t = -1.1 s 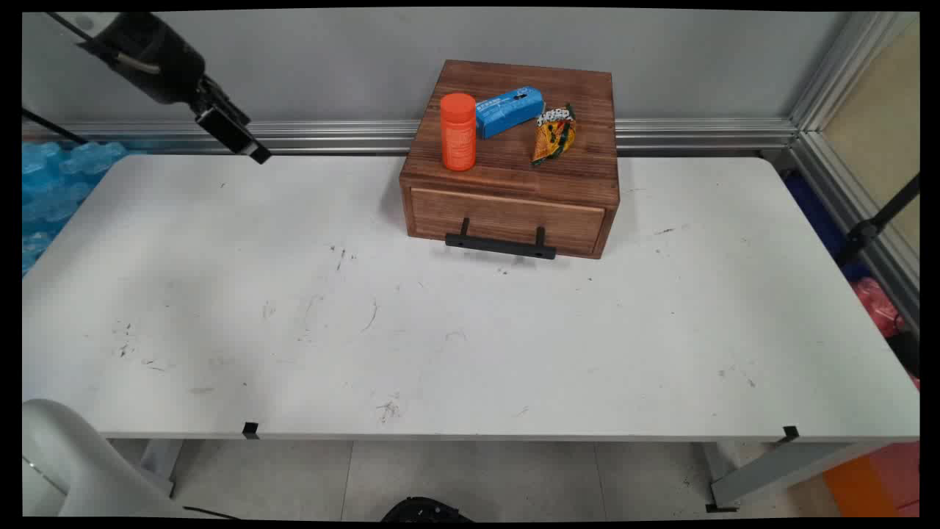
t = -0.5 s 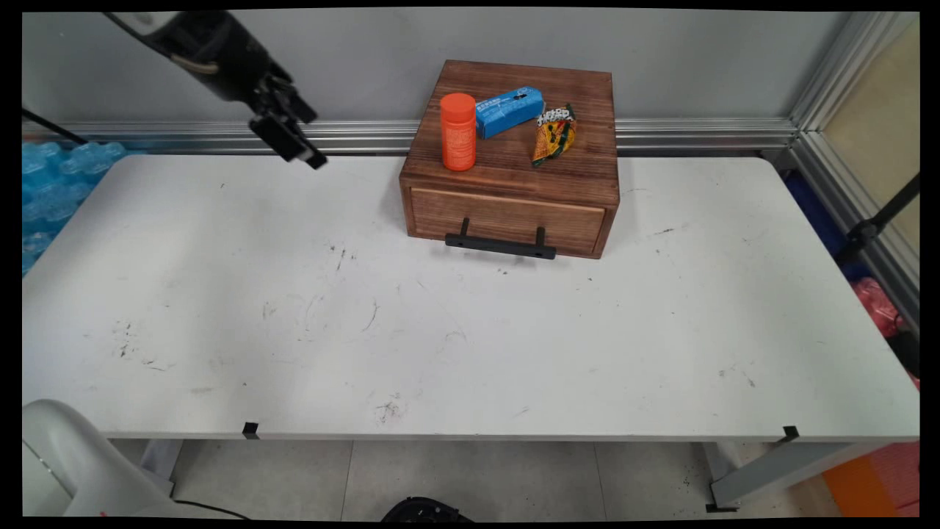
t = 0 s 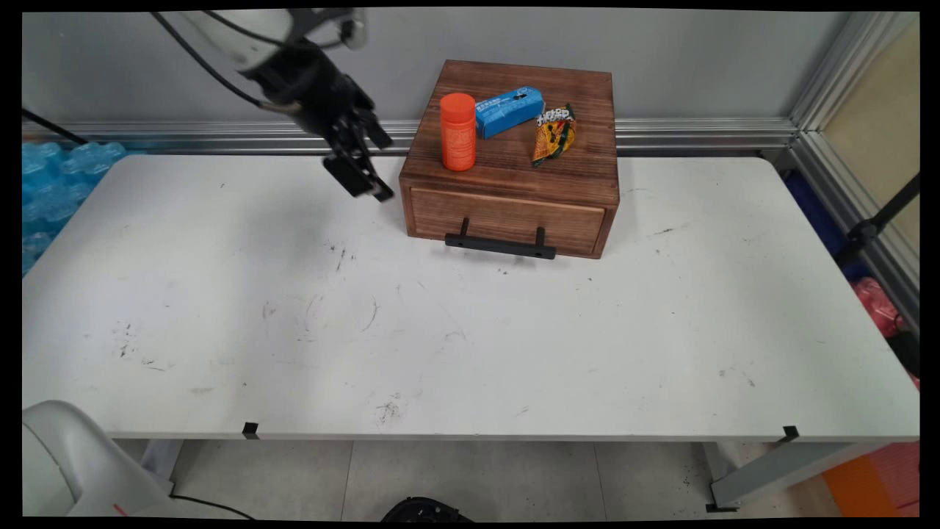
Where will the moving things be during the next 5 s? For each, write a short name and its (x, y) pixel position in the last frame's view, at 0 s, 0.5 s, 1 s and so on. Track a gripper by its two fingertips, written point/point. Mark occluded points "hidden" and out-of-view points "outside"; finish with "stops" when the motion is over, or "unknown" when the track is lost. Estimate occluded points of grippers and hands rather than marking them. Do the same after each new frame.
wooden drawer with black handle: (505, 217) (505, 217) (505, 217) (505, 217) (505, 219) (505, 221) (504, 228) (502, 238) (500, 249) (498, 259) (495, 272)
black robot gripper: (386, 195)/(386, 143) (434, 229)/(441, 175) (462, 254)/(472, 201) (477, 276)/(487, 227) (488, 292)/(496, 243) (494, 301)/(500, 250) (494, 318)/(500, 264) (492, 344)/(497, 287) (490, 371)/(495, 311) (488, 399)/(492, 335) (483, 429)/(489, 360)

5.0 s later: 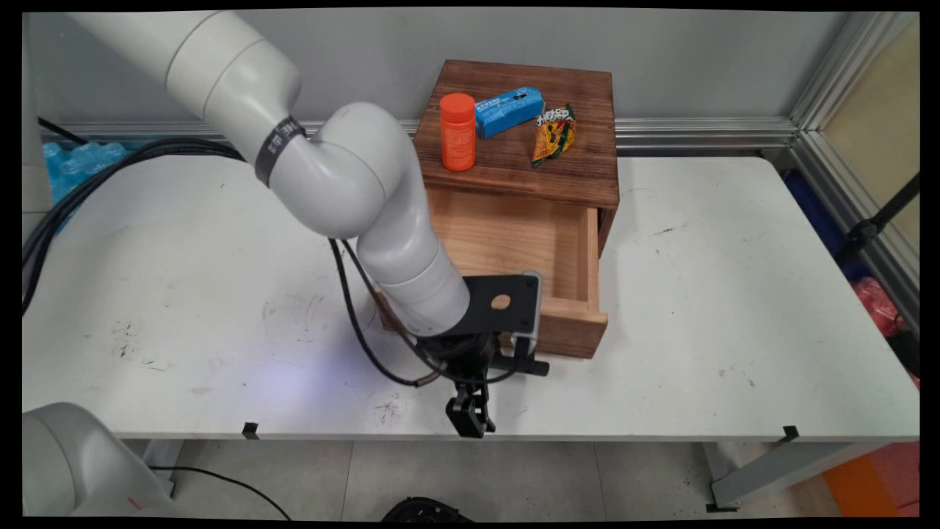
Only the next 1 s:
wooden drawer with black handle: (495, 272) (493, 284) (492, 294)
black robot gripper: (483, 429)/(489, 360) (480, 457)/(486, 383) (479, 479)/(485, 404)

